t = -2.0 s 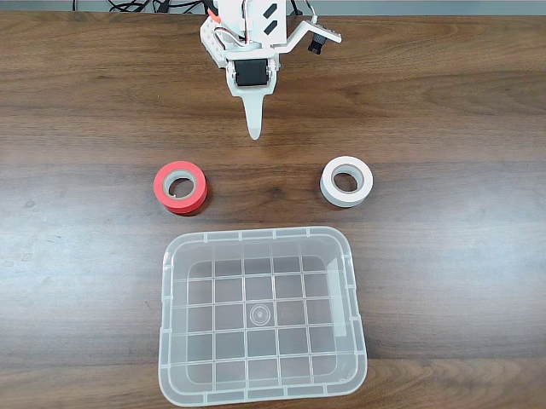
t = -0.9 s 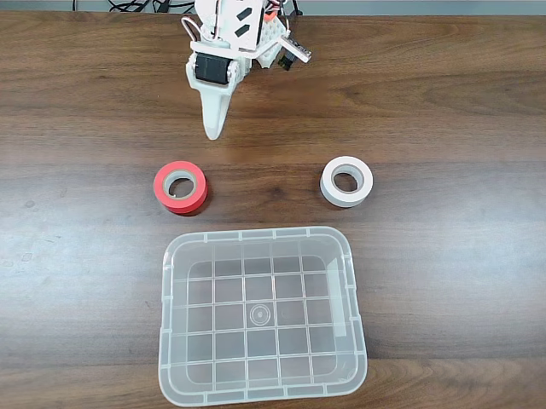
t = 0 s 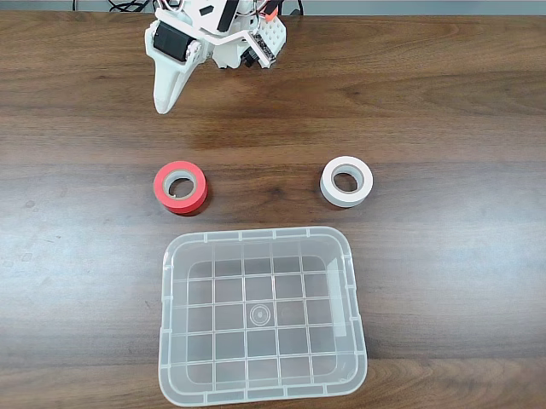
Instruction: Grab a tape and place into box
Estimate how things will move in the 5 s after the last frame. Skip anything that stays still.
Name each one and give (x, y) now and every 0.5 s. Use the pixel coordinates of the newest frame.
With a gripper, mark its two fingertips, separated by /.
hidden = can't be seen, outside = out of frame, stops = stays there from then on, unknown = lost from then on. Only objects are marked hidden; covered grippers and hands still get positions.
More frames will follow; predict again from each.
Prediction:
red tape roll: (180, 187) (180, 187) (180, 187) (180, 187) (180, 187) (179, 180) (179, 172) (181, 154) (212, 201) (244, 261) (265, 298)
gripper: (161, 115)/(161, 115) (162, 122)/(162, 122) (135, 159)/(135, 159) (162, 195)/(162, 195) (164, 198)/(157, 228) (181, 193)/(177, 222) (181, 194)/(180, 199) (177, 163)/(176, 168) (224, 167)/(225, 171) (248, 283)/(249, 289) (269, 321)/(271, 326)

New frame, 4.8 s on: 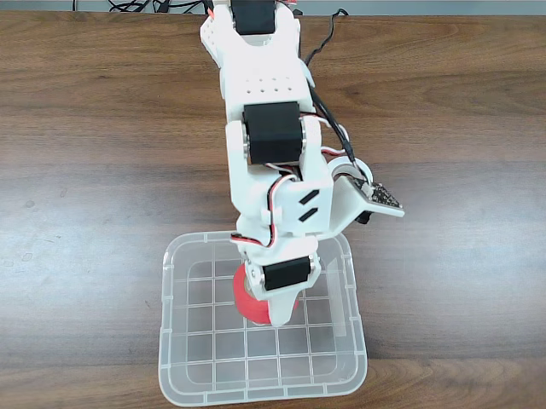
red tape roll: (265, 293) (264, 304) (258, 289) (258, 280) (267, 275) (288, 270) (301, 267) stops
gripper: (271, 312)/(273, 317) (268, 310)/(273, 324) (266, 294)/(275, 322) (260, 281)/(269, 310) (257, 252)/(265, 283) (261, 175)/(261, 175) (253, 96)/(253, 96) (257, 133)/(257, 133) (258, 141)/(258, 141) stops

